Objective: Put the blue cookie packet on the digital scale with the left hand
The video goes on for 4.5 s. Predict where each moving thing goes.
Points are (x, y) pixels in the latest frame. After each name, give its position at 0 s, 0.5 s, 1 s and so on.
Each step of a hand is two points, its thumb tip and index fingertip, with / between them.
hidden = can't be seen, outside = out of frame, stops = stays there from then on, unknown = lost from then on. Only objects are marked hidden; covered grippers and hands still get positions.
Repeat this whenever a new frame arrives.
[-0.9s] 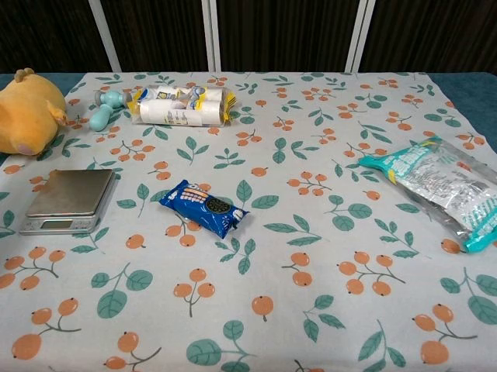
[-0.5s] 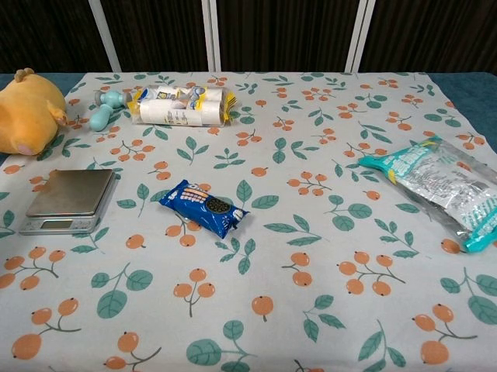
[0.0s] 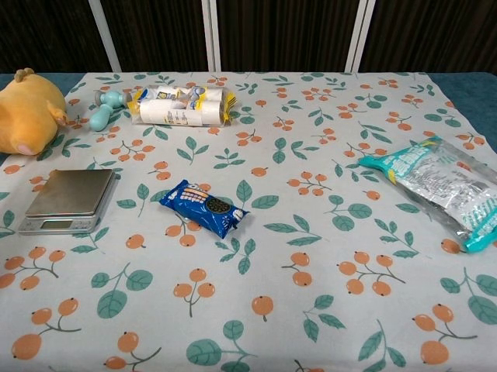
blue cookie packet: (203, 208) (203, 208) (203, 208) (203, 208) (205, 206) (197, 192) (86, 155) (57, 158) (56, 169) (60, 179)
left robot hand: outside (20, 137)/(77, 37) (127, 178)/(184, 100) (187, 218)/(240, 157) (203, 221)/(240, 182) (200, 205)/(224, 180) (98, 169)/(115, 140) (69, 171)/(85, 144) (66, 183)/(83, 156) (57, 200)/(89, 153)

